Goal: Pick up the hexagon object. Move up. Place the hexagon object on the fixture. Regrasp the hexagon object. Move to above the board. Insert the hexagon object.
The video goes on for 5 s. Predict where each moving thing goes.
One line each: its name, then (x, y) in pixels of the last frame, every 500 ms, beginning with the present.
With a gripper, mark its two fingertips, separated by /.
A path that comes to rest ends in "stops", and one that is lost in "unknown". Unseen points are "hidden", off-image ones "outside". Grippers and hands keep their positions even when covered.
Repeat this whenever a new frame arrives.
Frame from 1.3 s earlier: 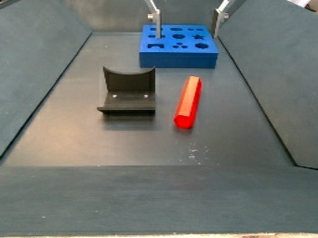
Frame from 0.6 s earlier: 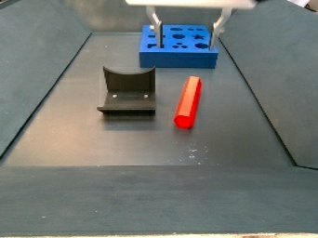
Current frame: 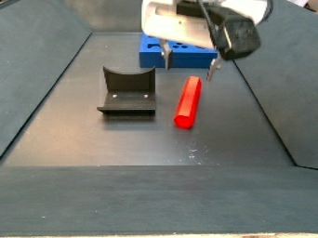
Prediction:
red hexagonal peg: (188, 102) (188, 102) (188, 102) (188, 102) (188, 101) (188, 101) (188, 103) (189, 92) (191, 76) (194, 57) (194, 37)
gripper: (170, 68)/(206, 77) (170, 74)/(203, 81) (173, 82)/(206, 87) (175, 88)/(207, 93) (183, 93)/(198, 95) (182, 92)/(197, 94) (182, 94)/(197, 96) (183, 83)/(198, 85) (184, 70)/(200, 72) (186, 50)/(203, 52) (189, 27)/(208, 29)

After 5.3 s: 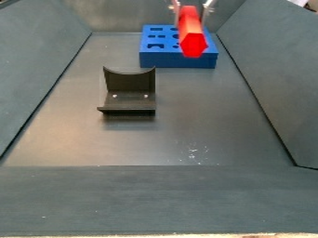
red hexagonal peg: (191, 31) (175, 30) (159, 30) (142, 31) (129, 35) (127, 44) (129, 65) (131, 74) (133, 74) stops
gripper: (179, 26)/(198, 27) (162, 25)/(180, 26) (148, 24)/(166, 25) (134, 24)/(153, 25) (117, 22)/(136, 23) (119, 25)/(137, 26) (121, 56)/(137, 56) (120, 58)/(137, 58) (109, 60)/(145, 60) (102, 33)/(143, 33) outside

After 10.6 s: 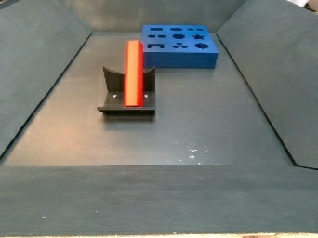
red hexagonal peg: (134, 74) (134, 74) (134, 74) (132, 74) (124, 64) (110, 39) (96, 14) hidden hidden hidden hidden
gripper: outside (107, 0)/outside (110, 33)/(149, 31) (112, 57)/(147, 54) (117, 52)/(133, 51) (102, 19)/(121, 19) outside outside outside outside outside

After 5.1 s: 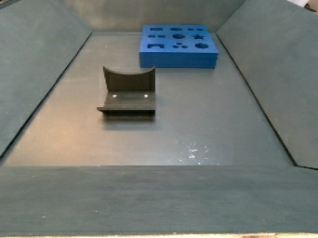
red hexagonal peg: hidden hidden hidden hidden (198, 16) (201, 20) (202, 20) (203, 22) (202, 25) (200, 29) (202, 33)
gripper: outside outside outside outside outside (194, 3)/(207, 3) (195, 2)/(207, 3) (196, 2)/(209, 3) (196, 9)/(209, 10) (191, 15)/(204, 17) (198, 24)/(210, 26)

